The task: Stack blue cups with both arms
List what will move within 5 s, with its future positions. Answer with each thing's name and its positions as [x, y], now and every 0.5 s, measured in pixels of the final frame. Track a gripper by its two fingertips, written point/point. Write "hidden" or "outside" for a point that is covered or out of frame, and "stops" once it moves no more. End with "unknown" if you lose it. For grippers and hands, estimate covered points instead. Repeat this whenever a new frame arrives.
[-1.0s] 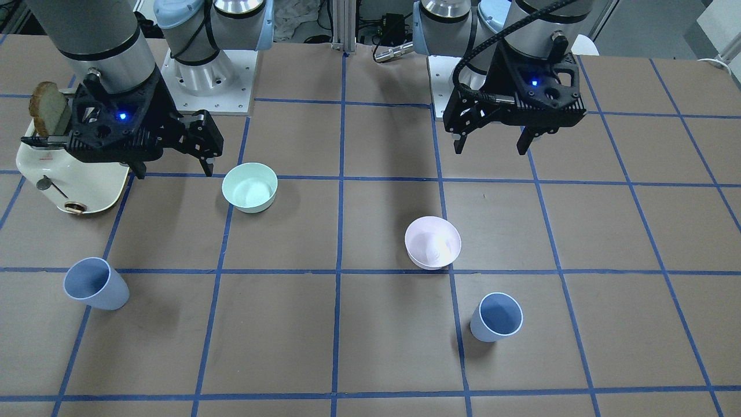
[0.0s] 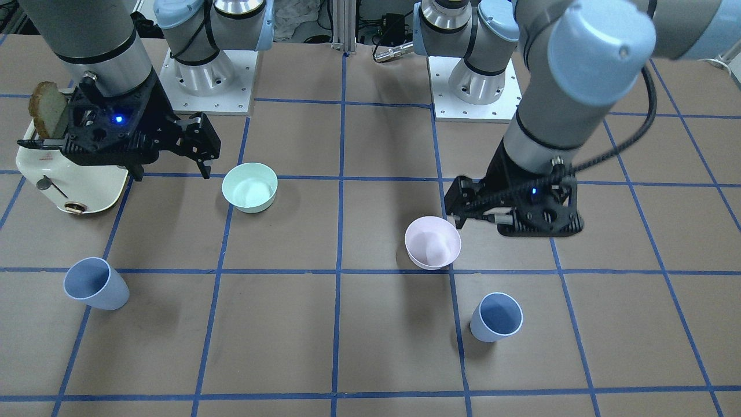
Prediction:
blue cup: [96, 284] [96, 284] [96, 284] [96, 283] [98, 282] [99, 280] [100, 275] [101, 270] [119, 268] [199, 278] [278, 287]
blue cup: [496, 317] [496, 317] [496, 317] [485, 315] [439, 306] [393, 297] [368, 296] [353, 297] [340, 299] stops
robot's left gripper: [515, 223]/[459, 223] [505, 307]/[454, 307] [494, 312]/[450, 312] [476, 314]/[468, 314] [461, 309]/[458, 308] [381, 295]/[378, 295] [328, 288]/[326, 288] [323, 292]/[316, 293] [359, 269]/[312, 277] [405, 220]/[343, 222] [446, 205]/[380, 204]
robot's right gripper: [206, 176]/[144, 178] [141, 212]/[82, 213] [82, 259]/[29, 262] [78, 274]/[30, 274] [90, 279]/[60, 277] [82, 276]/[80, 276] [81, 270]/[79, 270] [84, 265]/[81, 265] [84, 262]/[82, 261] [142, 263]/[139, 262] [255, 277]/[252, 276]

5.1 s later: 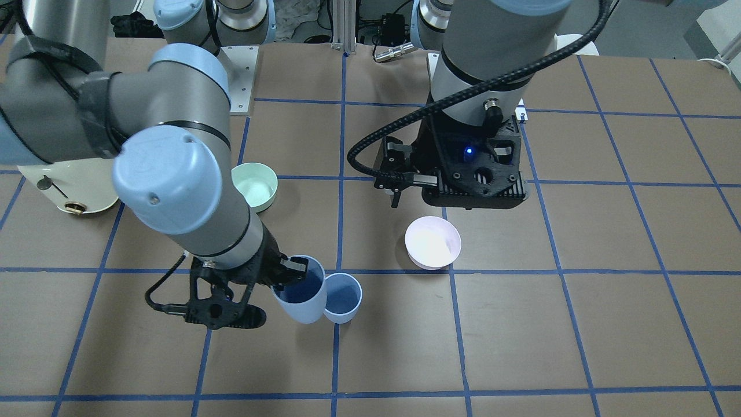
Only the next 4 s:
blue cup: [300, 290] [330, 291] [336, 290] stops
robot's left gripper: [461, 204]/[394, 203] [483, 203]/[415, 201] [486, 199]/[418, 197] [488, 198]/[421, 196] [489, 198]/[421, 196] [491, 200]/[424, 198] [500, 205]/[432, 198] [494, 191]/[432, 183] [492, 176]/[434, 168]
robot's right gripper: [277, 282]/[274, 282] [311, 284]/[308, 284] [319, 282]/[317, 282] [318, 283]/[316, 283] [322, 284]/[313, 283] [302, 293]/[253, 293] [225, 223]/[162, 231] [207, 168]/[146, 176] [203, 168]/[139, 176]

